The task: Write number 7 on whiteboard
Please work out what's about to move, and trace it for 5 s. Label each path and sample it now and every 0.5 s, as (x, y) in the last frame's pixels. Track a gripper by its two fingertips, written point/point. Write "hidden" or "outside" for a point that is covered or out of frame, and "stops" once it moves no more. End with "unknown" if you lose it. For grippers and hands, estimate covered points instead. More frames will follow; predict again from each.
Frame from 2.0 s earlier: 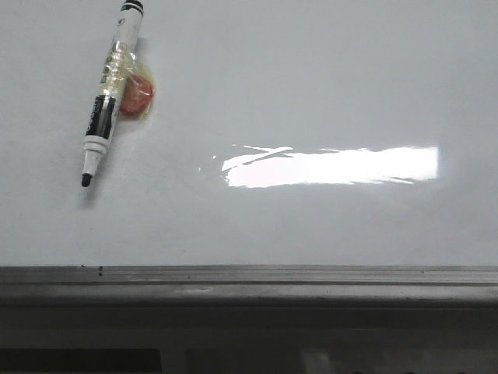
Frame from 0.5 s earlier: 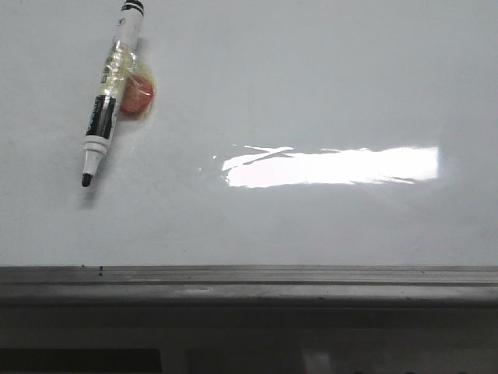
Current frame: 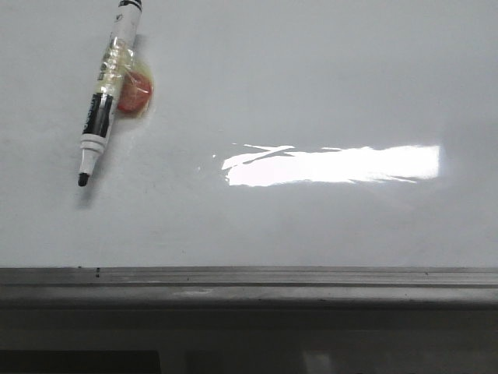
black and white marker with red magnet: (114, 89) (114, 89) (116, 89) (117, 89) (124, 103) (113, 30) (93, 13) (89, 16) (84, 11) (276, 0) (311, 0)
left gripper: outside outside (53, 128)/(0, 148) (114, 120)/(84, 134) (119, 161)/(103, 162) (117, 100)/(104, 102) (92, 111)/(106, 94) (86, 121)/(107, 98) (84, 118)/(107, 97) (0, 62)/(13, 48) outside

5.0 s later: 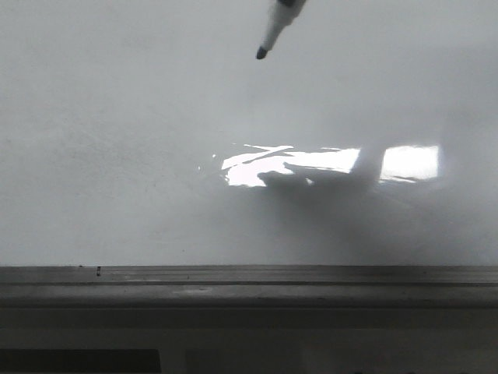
black and white marker with red magnet: (311, 0) (289, 3) (299, 9) (317, 12) (338, 20) (343, 23) (348, 43) (357, 93) (332, 6) (261, 34) (189, 63)
right gripper: outside outside (276, 9)/(289, 0) (295, 12)/(307, 0) (315, 17)/(327, 6) (320, 22)/(332, 11) (318, 50)/(332, 35) (308, 153)/(327, 123) outside outside outside

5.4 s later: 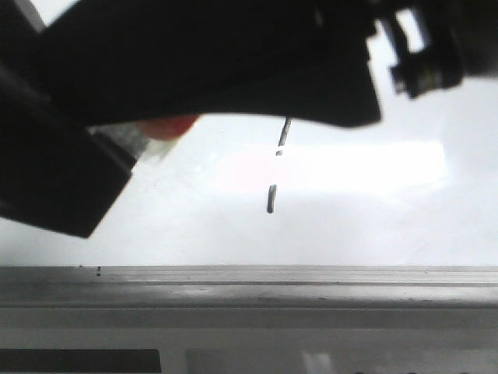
black and white marker with red magnet: (132, 86) (116, 55) (99, 24) (83, 7) (68, 44) (65, 73) (109, 72) (127, 78) (145, 84) (158, 90) (153, 94)
left gripper: (109, 205)/(121, 175) (127, 154)/(135, 137) (145, 103)/(149, 98) (153, 70)/(152, 76) (121, 109)/(110, 118) (104, 139)/(84, 150) (149, 132)/(127, 143) (183, 123)/(138, 144) (218, 114)/(150, 144) (245, 107)/(159, 145) outside

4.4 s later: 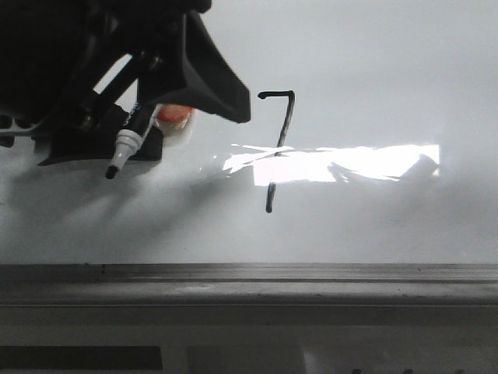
black and white marker with red magnet: (160, 90) (154, 93) (149, 96) stops

